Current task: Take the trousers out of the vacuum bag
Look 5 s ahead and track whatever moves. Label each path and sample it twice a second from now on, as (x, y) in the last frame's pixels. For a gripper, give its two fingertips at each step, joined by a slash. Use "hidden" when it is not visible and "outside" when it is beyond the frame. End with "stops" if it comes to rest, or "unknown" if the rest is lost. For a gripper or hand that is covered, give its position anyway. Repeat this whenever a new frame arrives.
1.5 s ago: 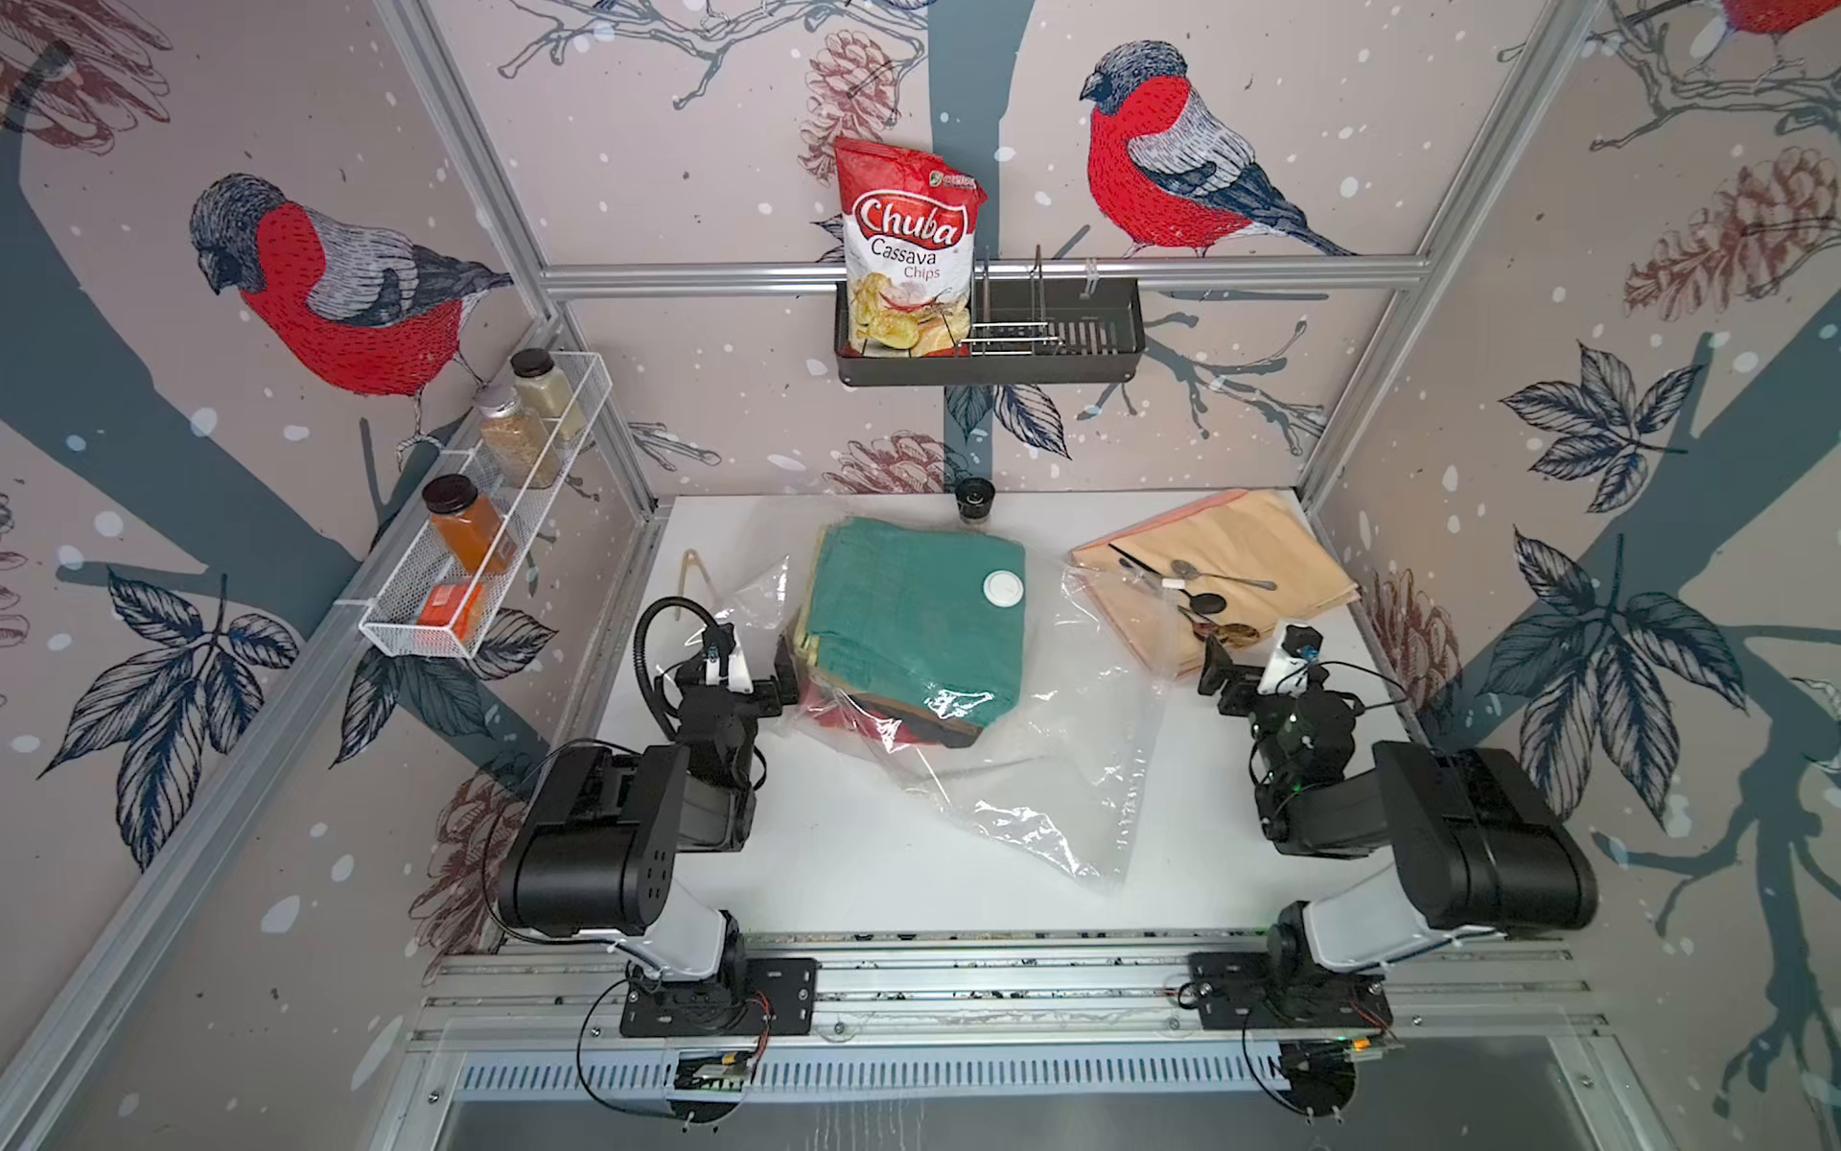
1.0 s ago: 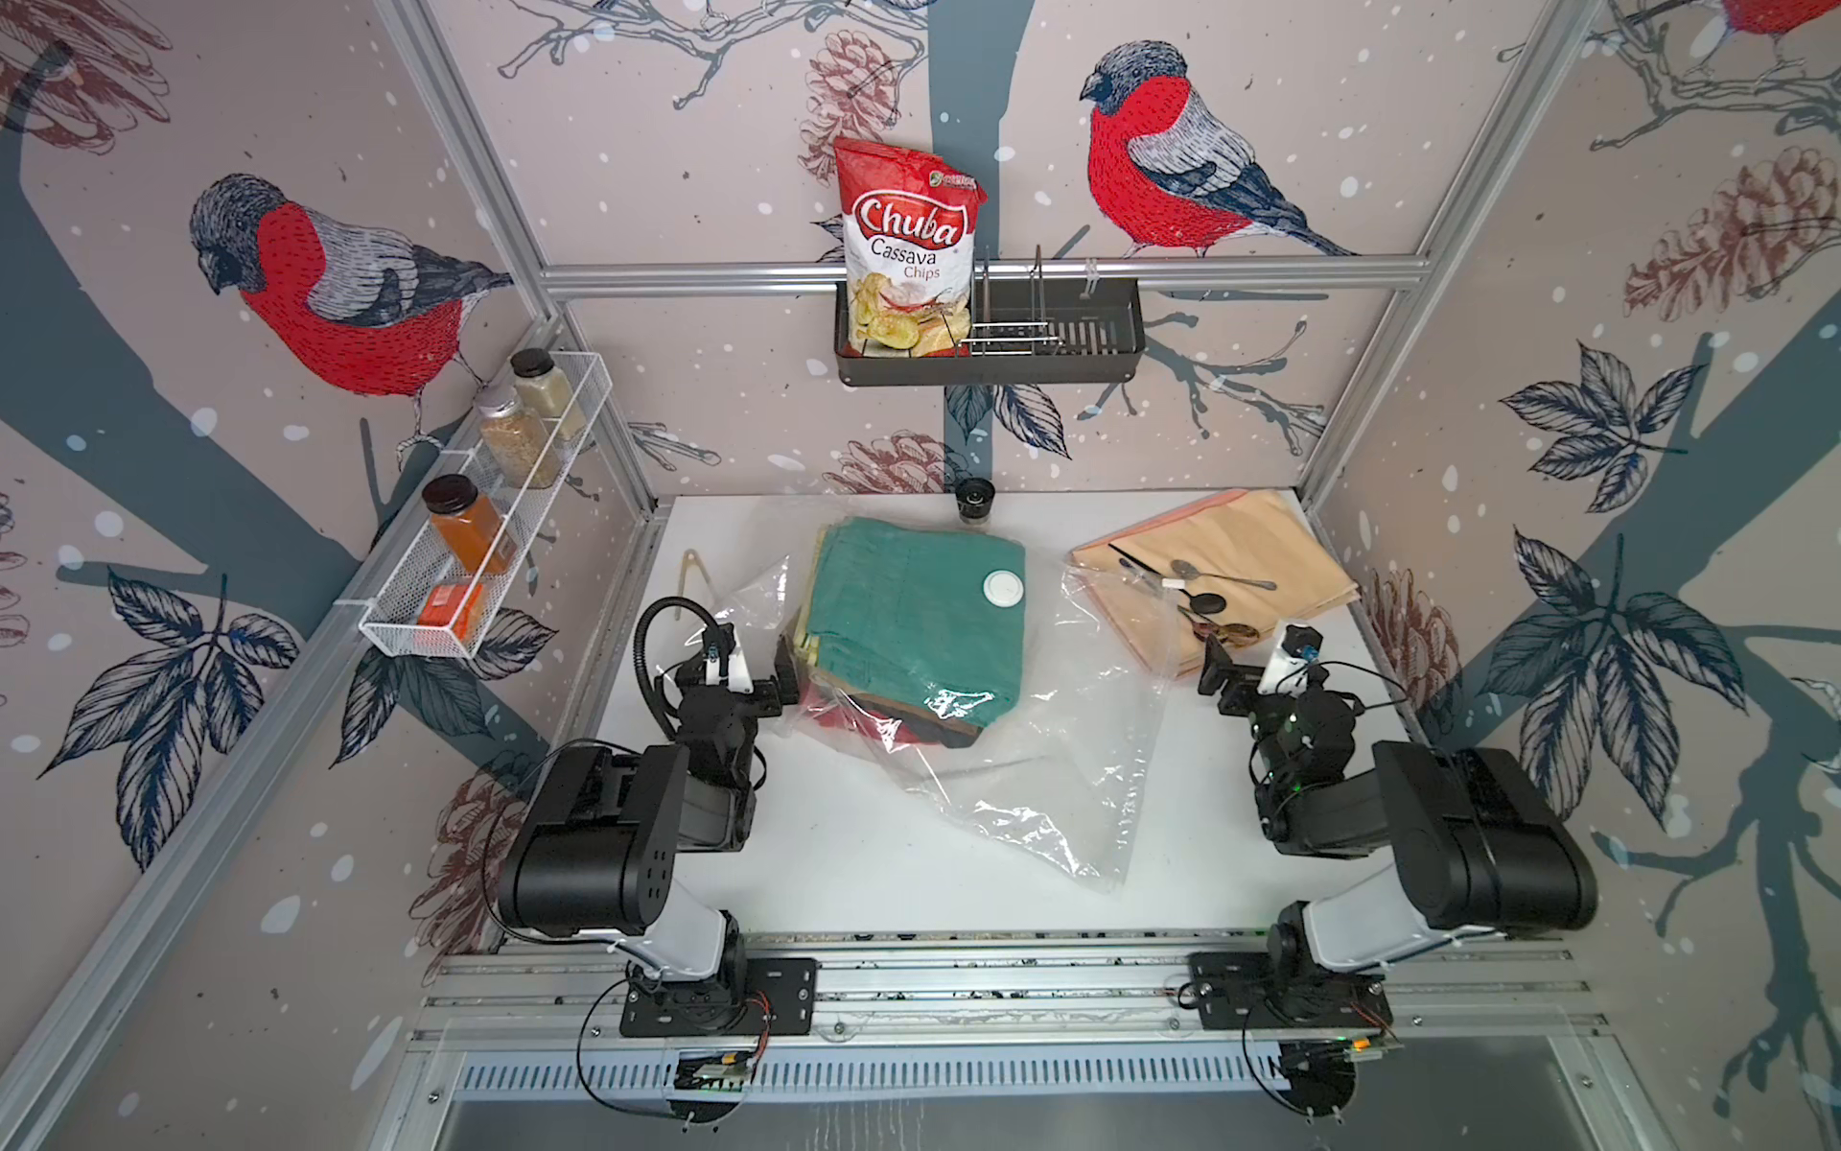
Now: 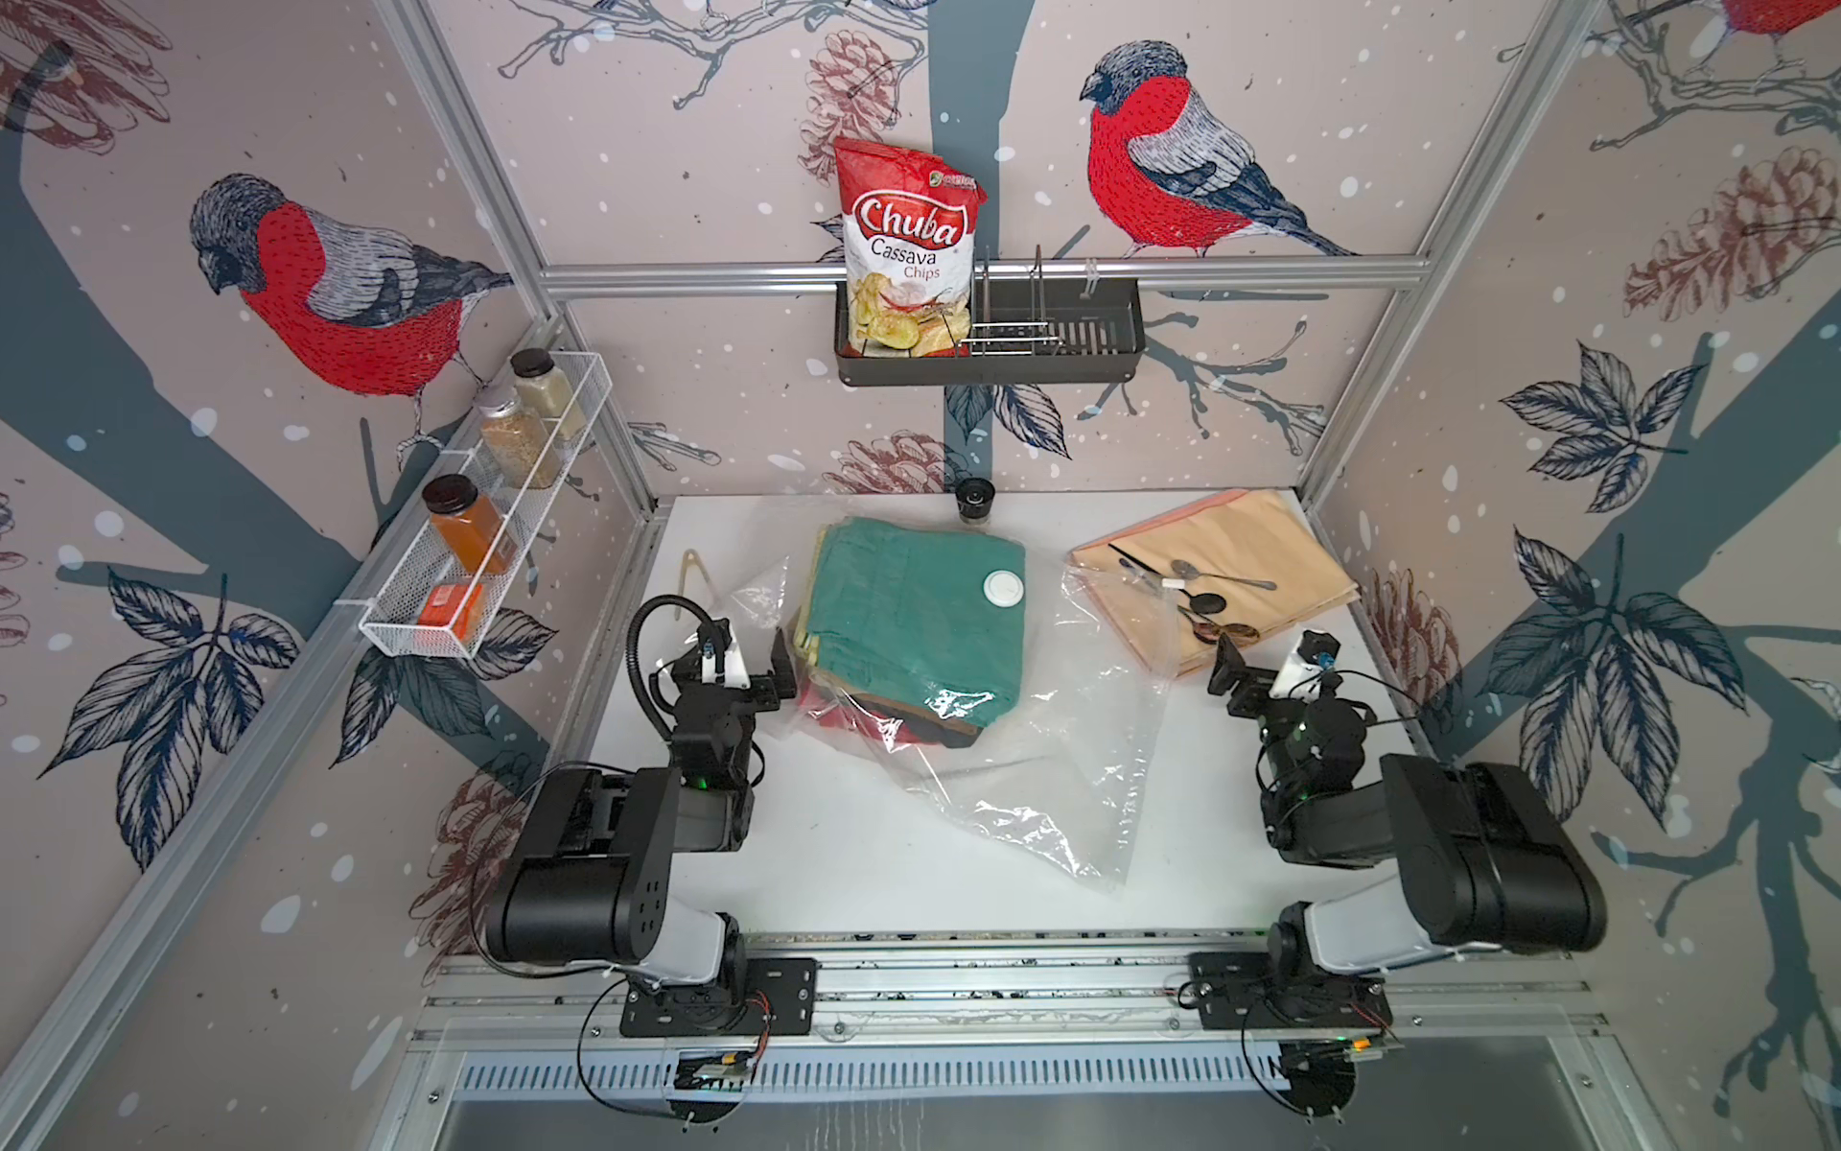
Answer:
clear plastic vacuum bag: (955, 679) (955, 679) (955, 679) (955, 679) (955, 679) (954, 678) (952, 673) (942, 661) (922, 643) stops
robot's left gripper: (708, 637)/(779, 633) (694, 570)/(771, 563) (775, 543)/(851, 554) (780, 539)/(859, 554) (788, 544)/(865, 560) (797, 552)/(872, 568) (843, 571)/(914, 597) (898, 594)/(966, 633) (893, 607)/(963, 646) (938, 645)/(1001, 681) (975, 645)/(1040, 669)
robot's right gripper: (1224, 638)/(1293, 648) (1237, 592)/(1306, 606) (1224, 591)/(1283, 610) (1163, 632)/(1213, 650) (1135, 657)/(1174, 673) (1130, 657)/(1149, 665) (1128, 640)/(1129, 640) (1076, 599)/(1076, 599) (1005, 551)/(1005, 551) (975, 548)/(976, 548) (978, 542)/(979, 542)

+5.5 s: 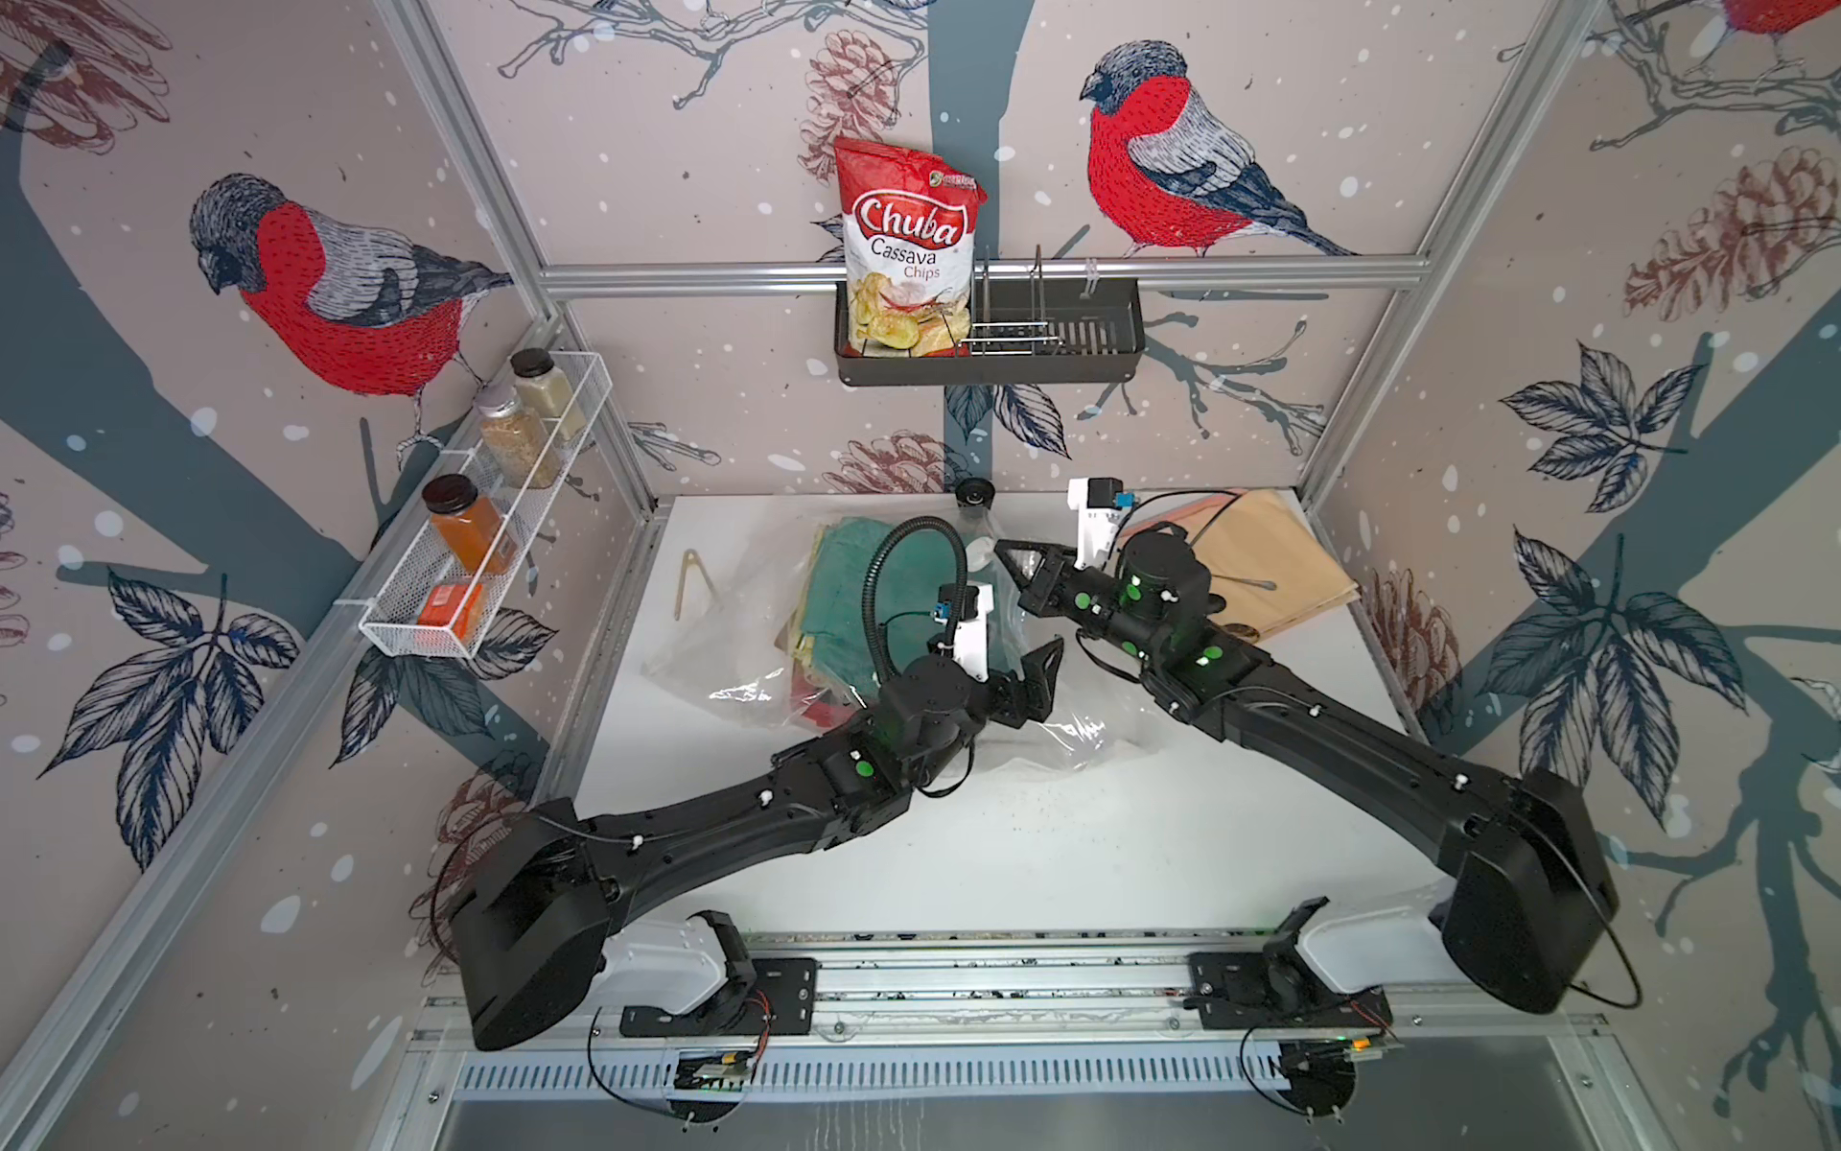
robot's left gripper: (994, 628)/(1060, 643) (1011, 630)/(1049, 637) (1002, 629)/(1005, 630) (947, 615)/(950, 615) (956, 611)/(958, 612) (994, 585)/(997, 586) stops
robot's right gripper: (996, 546)/(997, 546) (1022, 549)/(1023, 549) (1013, 563)/(1016, 563) (1032, 610)/(1060, 608) (1031, 653)/(1059, 658) (1004, 655)/(1023, 664) (984, 662)/(1001, 672) (982, 654)/(996, 664) (967, 652)/(980, 663) (952, 642)/(961, 653) (952, 639)/(955, 640)

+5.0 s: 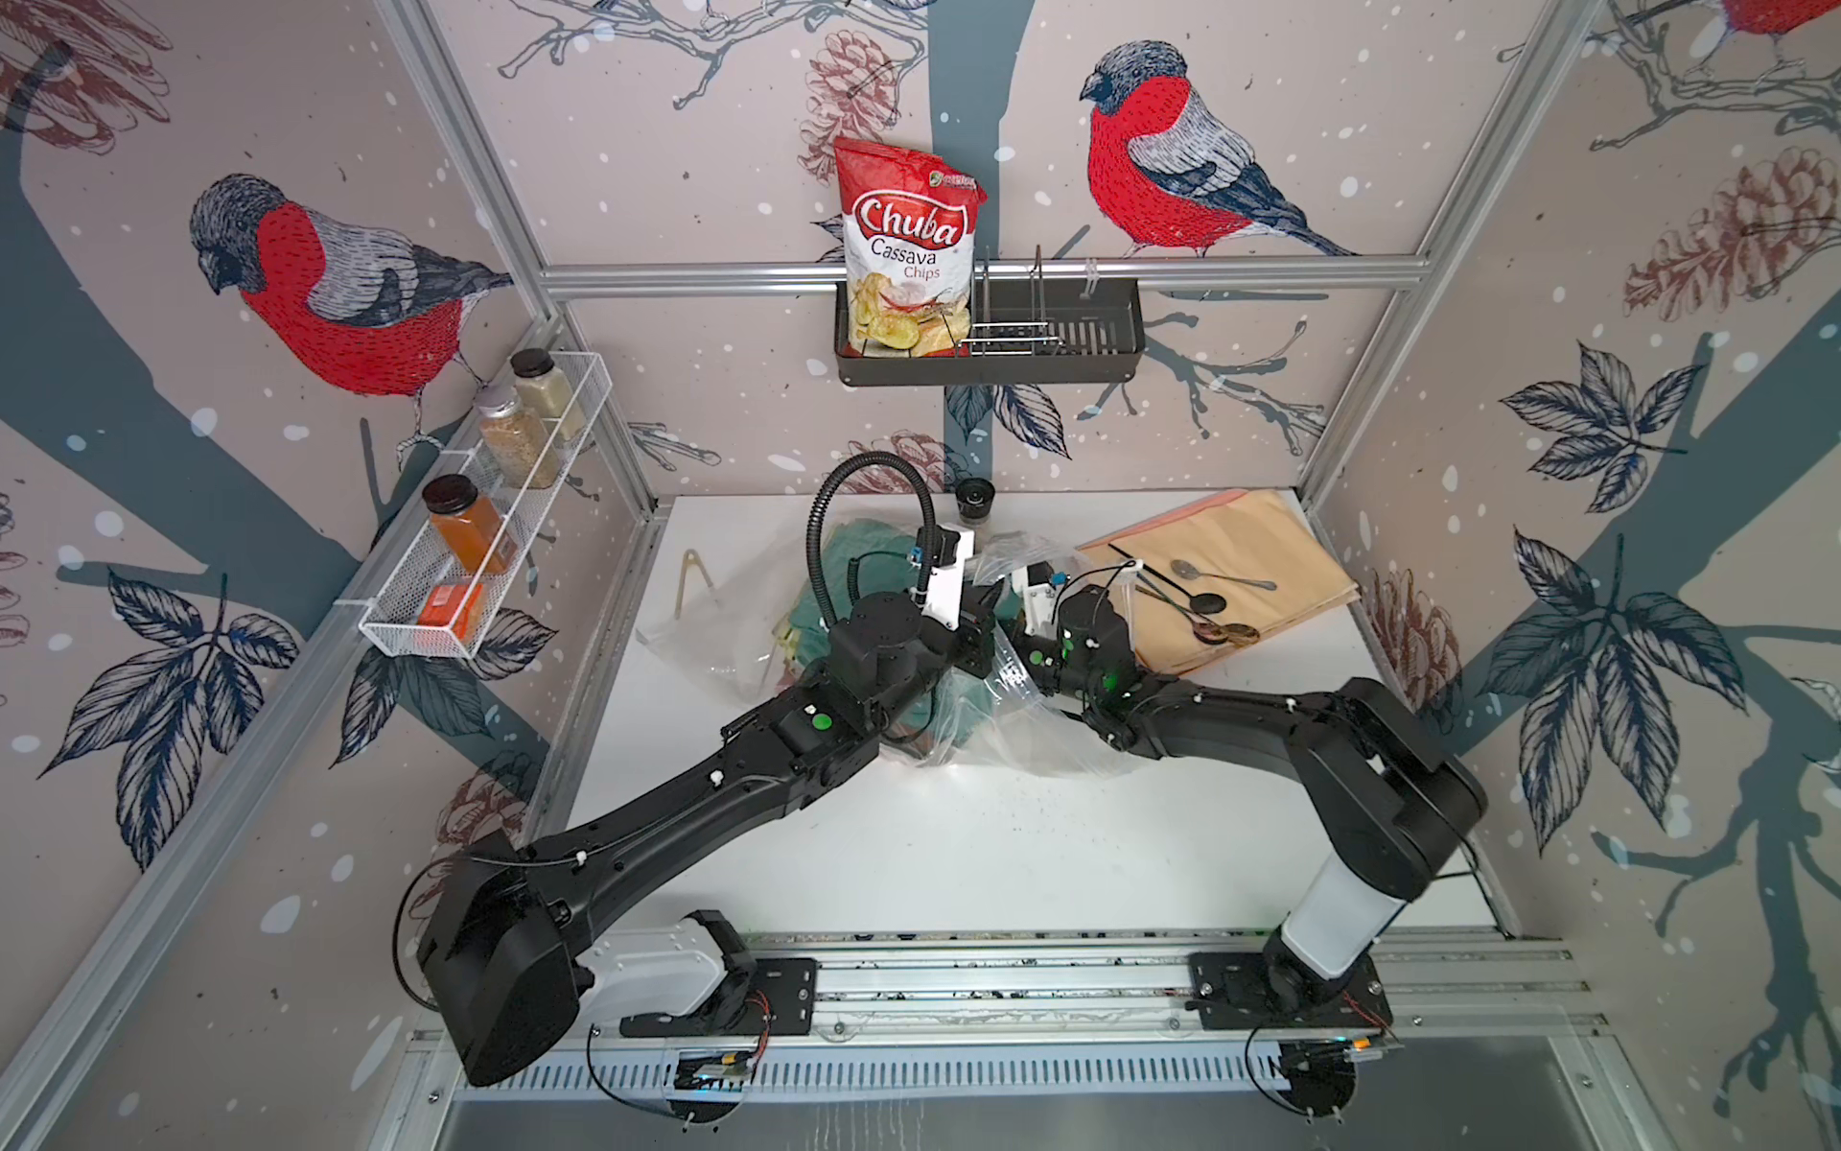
clear plastic vacuum bag: (906, 639) (909, 639) (911, 641) (912, 643) (912, 645) (904, 642) (893, 636) (883, 624) (837, 607) (805, 624) (802, 630)
green trousers: (923, 622) (970, 631) (1019, 636) (1070, 616) (1122, 580) (1160, 562) (1187, 569) (1179, 653) (1119, 639) (1056, 596) (1011, 584)
yellow trousers: (903, 622) (903, 622) (903, 622) (903, 622) (903, 622) (909, 623) (915, 623) (903, 619) (851, 613) (814, 610) (808, 607)
tan-brown folded garment: (903, 645) (903, 645) (903, 645) (903, 645) (903, 645) (908, 647) (913, 649) (903, 642) (854, 633) (817, 627) (811, 624)
red folded garment: (880, 665) (880, 665) (880, 665) (880, 665) (880, 665) (883, 667) (883, 669) (869, 662) (826, 647) hidden hidden
robot's left gripper: (997, 579)/(1000, 580) (978, 574)/(981, 575) (991, 581)/(994, 582) (1000, 605)/(1002, 605) (970, 610)/(972, 611) (921, 588)/(924, 588) (874, 572)/(877, 572) (833, 515)/(836, 514) (754, 492)/(757, 491) (717, 510)/(720, 509) (715, 523)/(718, 522)
robot's right gripper: (952, 636)/(955, 638) (990, 625)/(994, 626) (1032, 614)/(1037, 615) (1096, 566)/(1101, 567) (1170, 518)/(1176, 519) (1212, 493)/(1218, 495) (1227, 506)/(1233, 509) (1206, 592)/(1212, 594) (1150, 583)/(1155, 585) (1082, 540)/(1087, 542) (1015, 532)/(1019, 533)

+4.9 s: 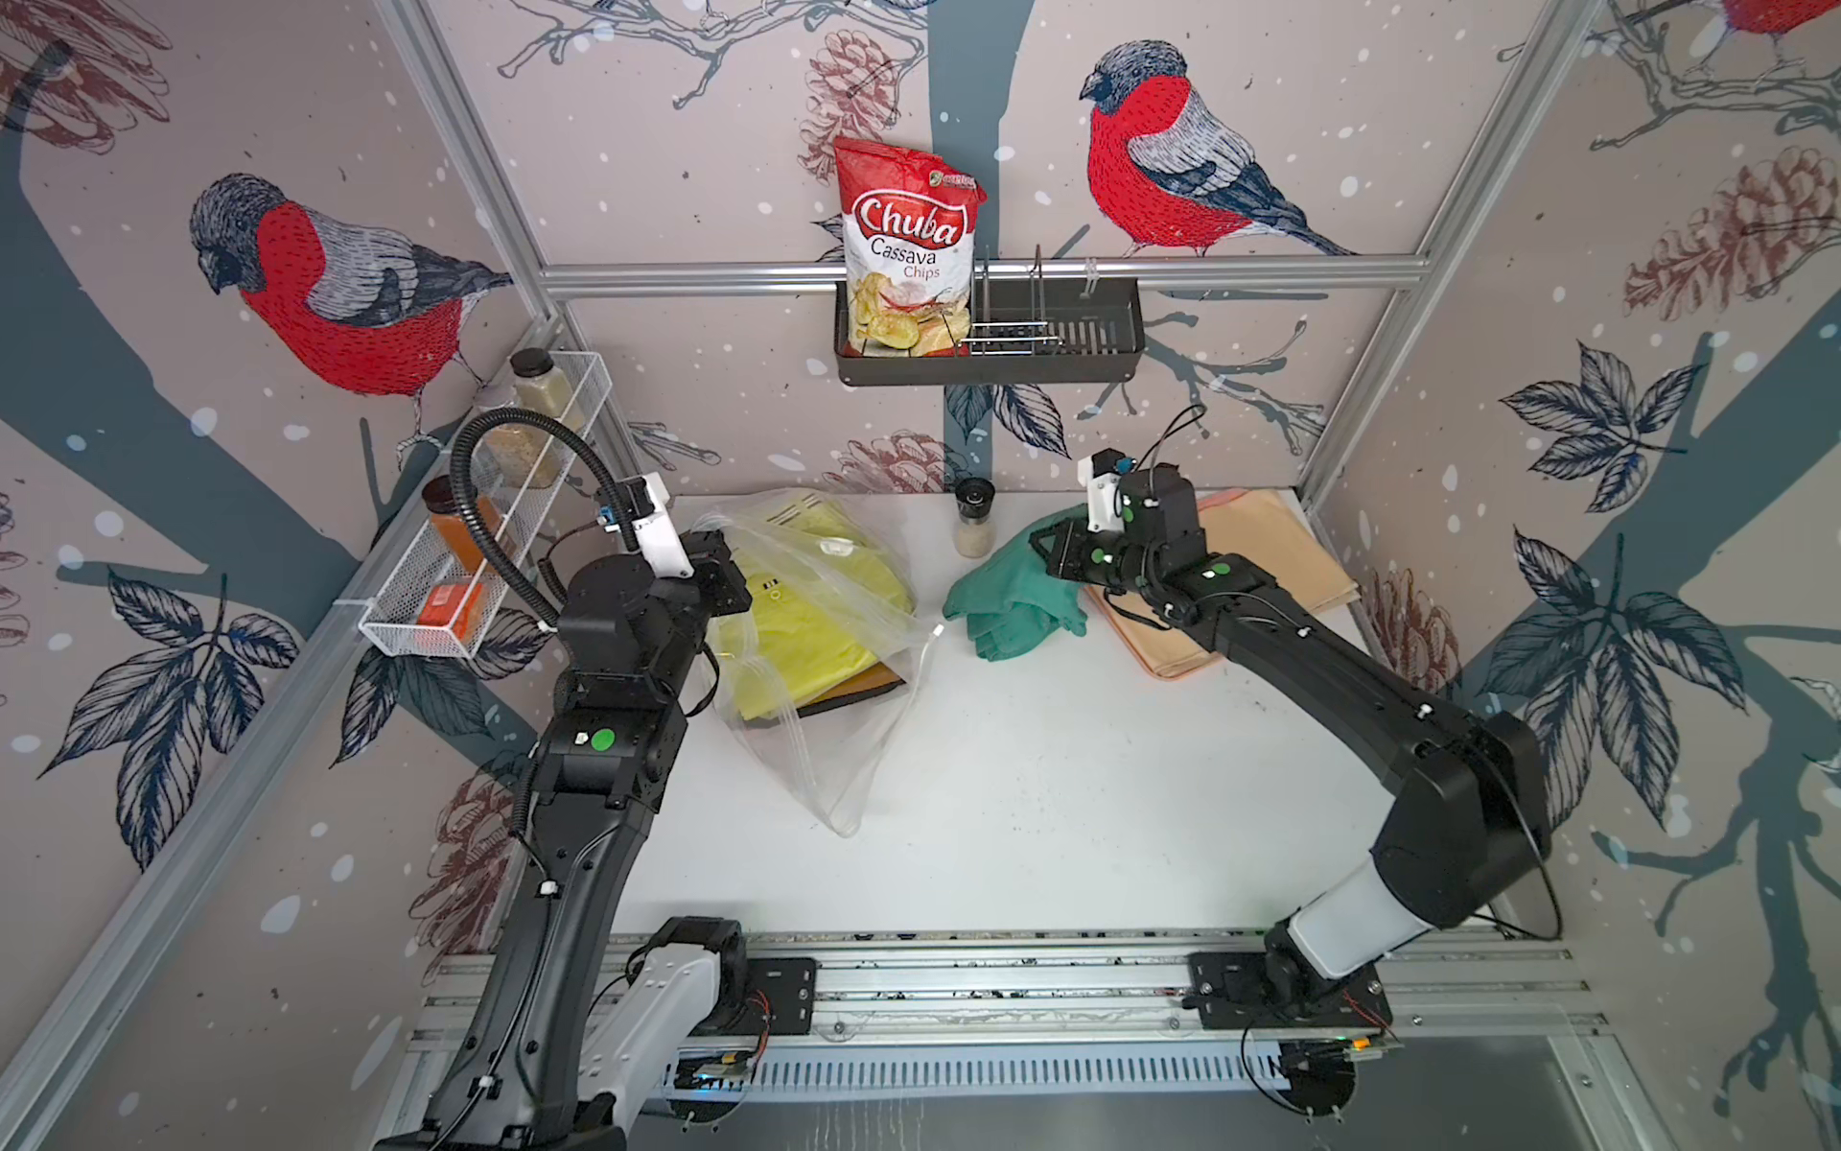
green trousers: (1018, 587) (981, 573) (1000, 635) (1013, 647) (1019, 650) (1021, 655) (1017, 658) (1009, 654) (1008, 653) (1019, 650) (1034, 645)
robot's left gripper: (711, 521)/(715, 520) (716, 526)/(719, 525) (729, 521)/(732, 521) (736, 517)/(740, 517) (748, 519)/(751, 519) (782, 521)/(785, 522) (762, 498)/(765, 499) (762, 512)/(766, 512) (795, 542)/(798, 542) (856, 530)/(859, 531) (877, 528)/(881, 529)
robot's right gripper: (1031, 539)/(1035, 540) (994, 541)/(999, 542) (1030, 638)/(1034, 640) (1050, 667)/(1058, 670) (1061, 670)/(1091, 681) (1067, 645)/(1104, 653) (1057, 695)/(1069, 697) (1024, 695)/(1041, 698) (987, 634)/(1020, 636) (931, 665)/(962, 664) (877, 677)/(906, 684)

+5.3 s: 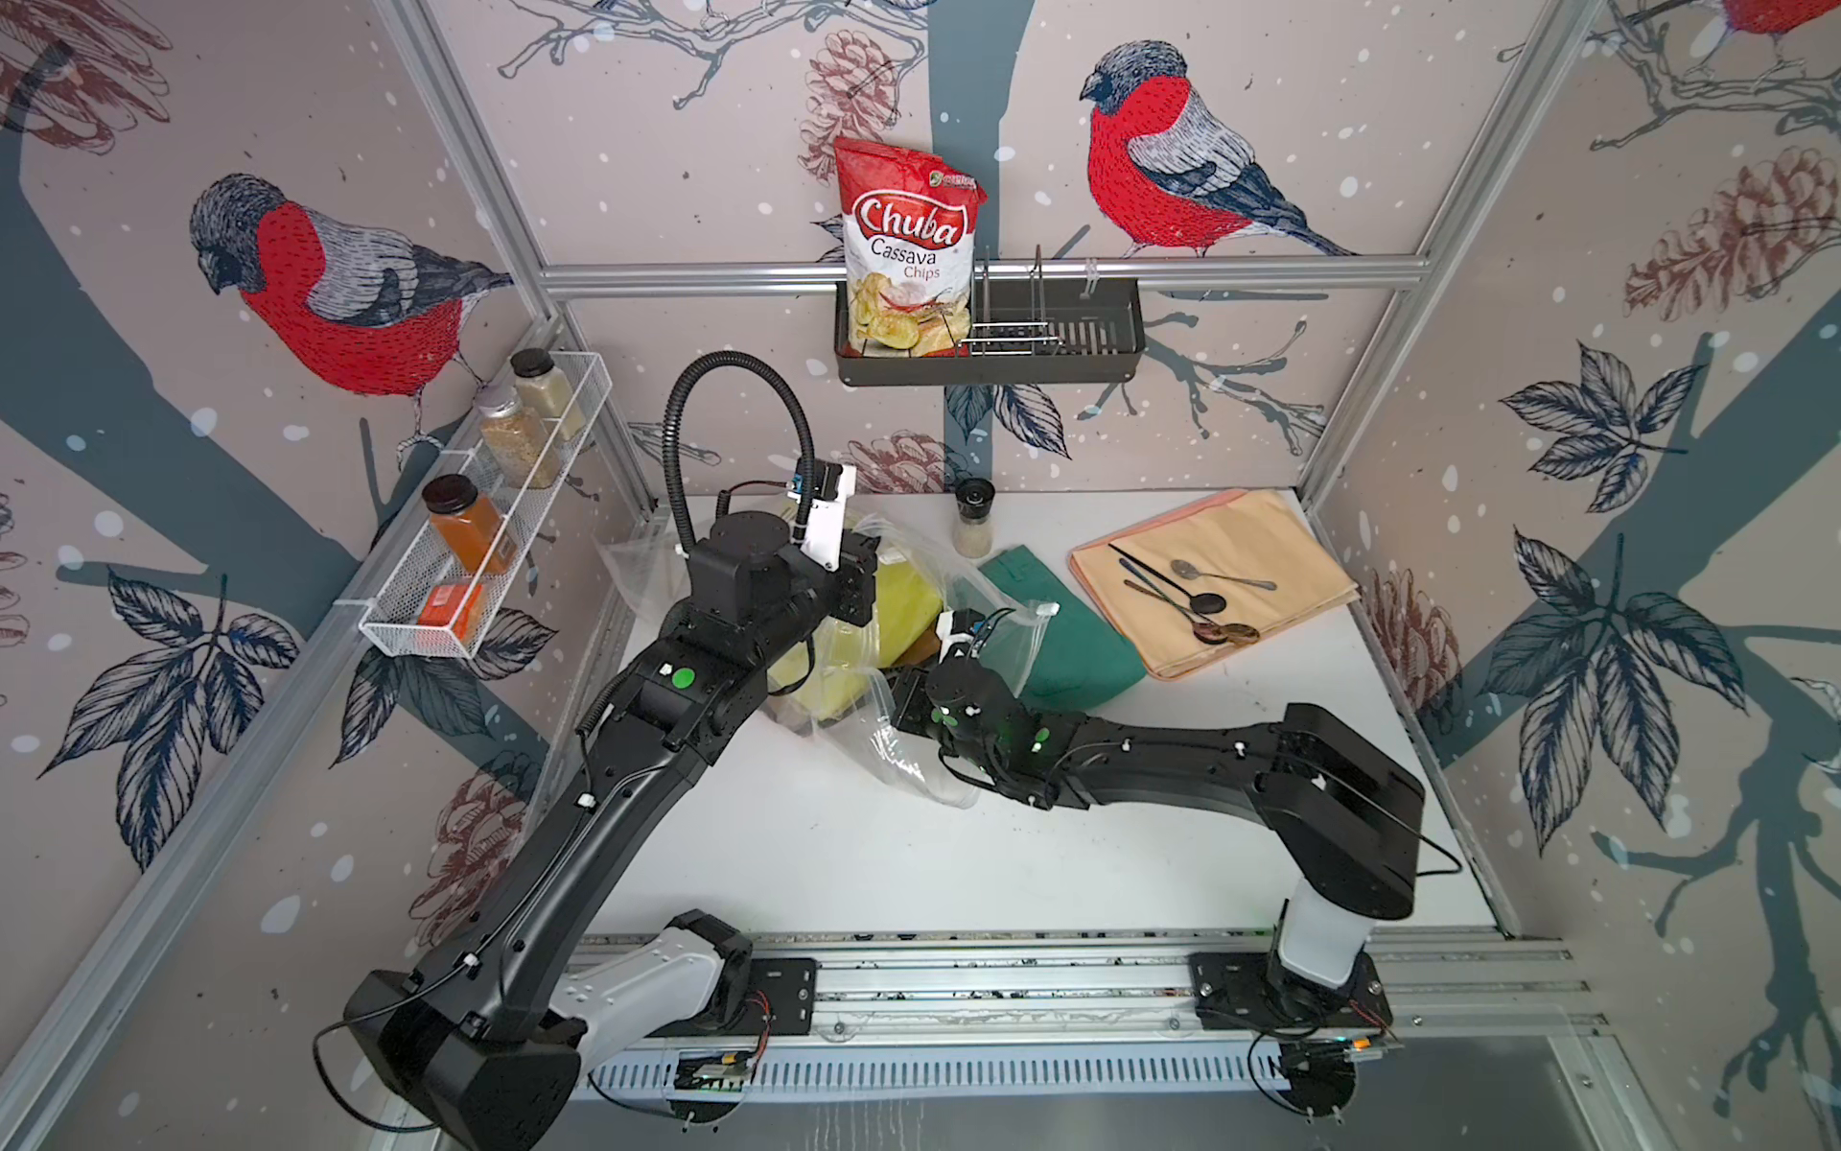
robot's right gripper: (873, 676)/(902, 685) (876, 667)/(901, 682) (870, 663)/(892, 679) (861, 647)/(881, 663) (852, 654)/(872, 672) (852, 640)/(870, 658) (852, 617)/(868, 635) (842, 616)/(859, 634) (836, 611)/(852, 628) (850, 613)/(854, 617) (852, 611)/(856, 613)

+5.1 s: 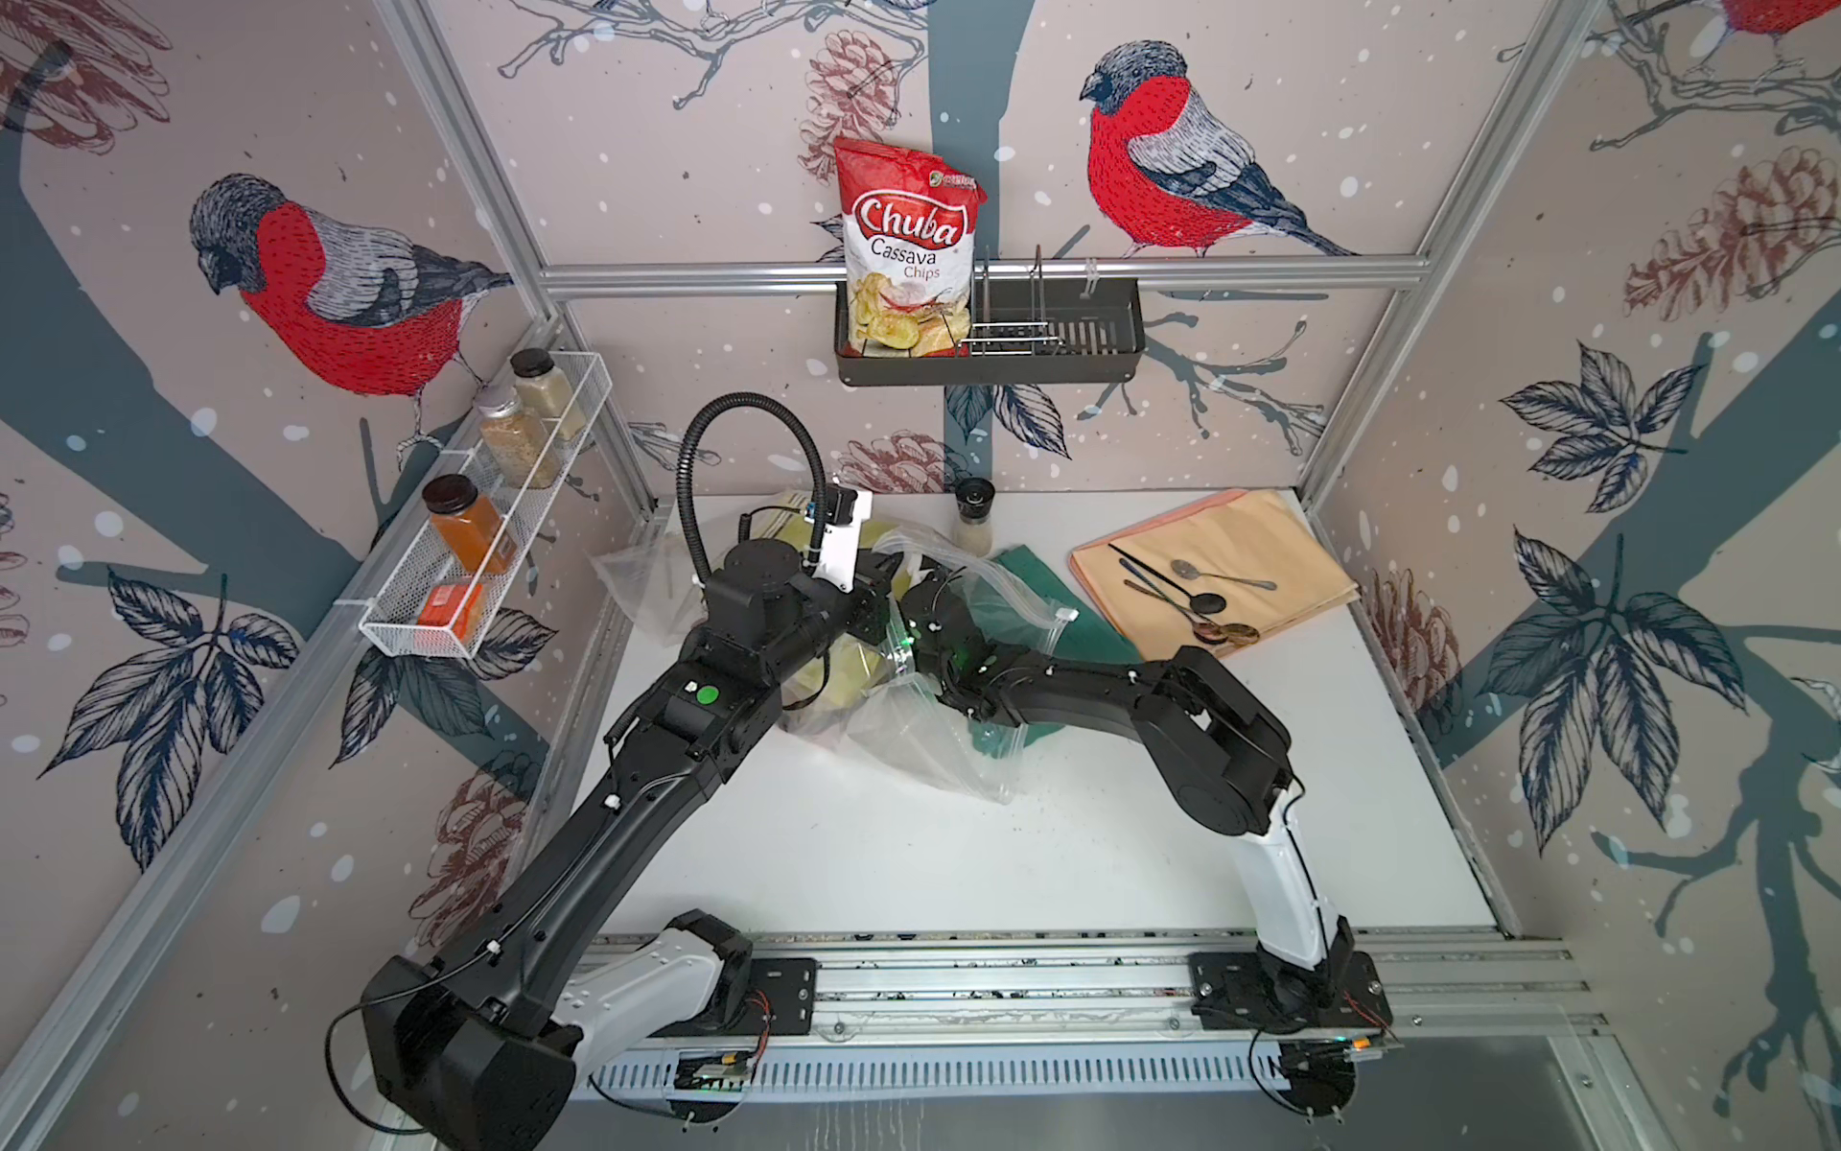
yellow trousers: (837, 610) (852, 612) (866, 618) (883, 621) (901, 625) (925, 627) (961, 624) (998, 619) (1015, 606) (1051, 578) (1090, 547)
robot's left gripper: (899, 552)/(902, 553) (904, 548)/(907, 550) (920, 555)/(923, 556) (924, 557)/(927, 558) (933, 561)/(935, 562) (938, 564)/(940, 565) (941, 565)/(944, 566) (947, 573)/(949, 574) (945, 583)/(948, 584) (916, 595)/(918, 596) (866, 570)/(870, 570)
robot's right gripper: (852, 610)/(857, 613) (865, 619)/(870, 621) (875, 613)/(881, 615) (891, 611)/(897, 612) (914, 604)/(920, 605) (947, 605)/(953, 606) (979, 588)/(986, 589) (1005, 588)/(1012, 588) (1031, 589)/(1037, 589) (1075, 533)/(1081, 534) (1130, 478)/(1136, 480)

